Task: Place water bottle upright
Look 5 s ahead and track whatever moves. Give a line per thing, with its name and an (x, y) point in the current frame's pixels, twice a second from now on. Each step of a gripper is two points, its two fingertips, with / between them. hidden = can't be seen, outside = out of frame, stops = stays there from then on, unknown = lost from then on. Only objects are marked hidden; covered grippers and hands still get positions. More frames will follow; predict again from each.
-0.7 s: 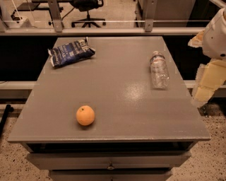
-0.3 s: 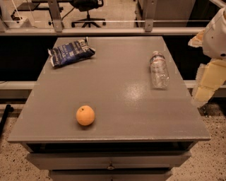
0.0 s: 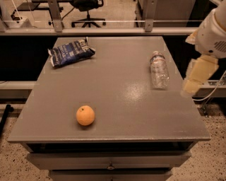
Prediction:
clear plastic water bottle: (159, 70) (159, 70) (159, 70) (159, 70) (159, 70) (159, 70) (160, 69) (160, 65) (156, 54) (155, 45) (155, 41)
robot gripper with yellow fingers: (185, 95)/(186, 41) (161, 78)/(170, 45) (149, 70)/(168, 47) (143, 67)/(172, 48) (137, 63)/(176, 49) (143, 64)/(170, 56) (148, 63)/(167, 56) (148, 57)/(163, 51) (144, 43)/(154, 37) (145, 32)/(151, 26) (146, 29)/(153, 22)

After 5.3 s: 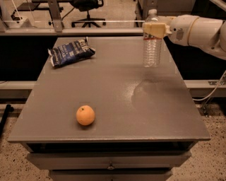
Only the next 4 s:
clear plastic water bottle: (152, 39) (152, 40) (150, 41) (149, 48) (149, 53) (148, 54) stops
robot gripper with yellow fingers: (143, 27)/(151, 20) (144, 28)/(152, 20) (143, 30)/(153, 20) (143, 39)/(152, 26) (142, 46)/(151, 30) (143, 48)/(153, 33) (143, 49)/(154, 34) (141, 58)/(154, 33) (145, 70)/(166, 29)

